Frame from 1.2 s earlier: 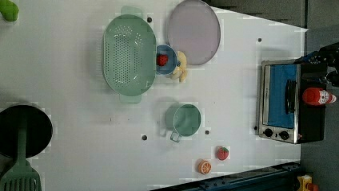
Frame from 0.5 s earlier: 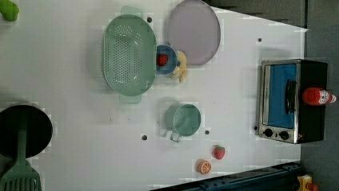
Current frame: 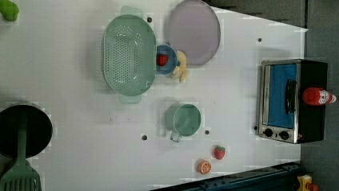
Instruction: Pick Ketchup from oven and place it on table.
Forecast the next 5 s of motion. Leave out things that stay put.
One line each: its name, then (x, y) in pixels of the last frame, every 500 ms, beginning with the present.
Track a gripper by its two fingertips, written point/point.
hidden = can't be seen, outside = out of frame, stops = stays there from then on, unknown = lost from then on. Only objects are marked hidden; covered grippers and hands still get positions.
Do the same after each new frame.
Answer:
red ketchup bottle: (317, 97) (317, 97) (317, 97) (318, 100) (319, 103) (329, 101) hidden hidden (279, 73) (251, 86) (237, 92)
black robot gripper: outside outside (329, 87)/(328, 110) (318, 91)/(317, 112) (315, 93)/(315, 113) outside outside outside (261, 74)/(271, 91) (235, 88)/(246, 101) (224, 92)/(235, 105)

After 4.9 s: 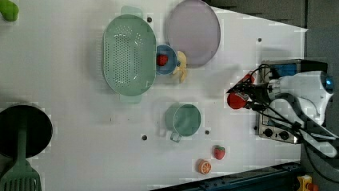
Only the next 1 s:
red ketchup bottle: (240, 92) (225, 91) (225, 91)
black robot gripper: (226, 92)/(237, 104) (219, 90)/(231, 106) (252, 64)/(265, 84)

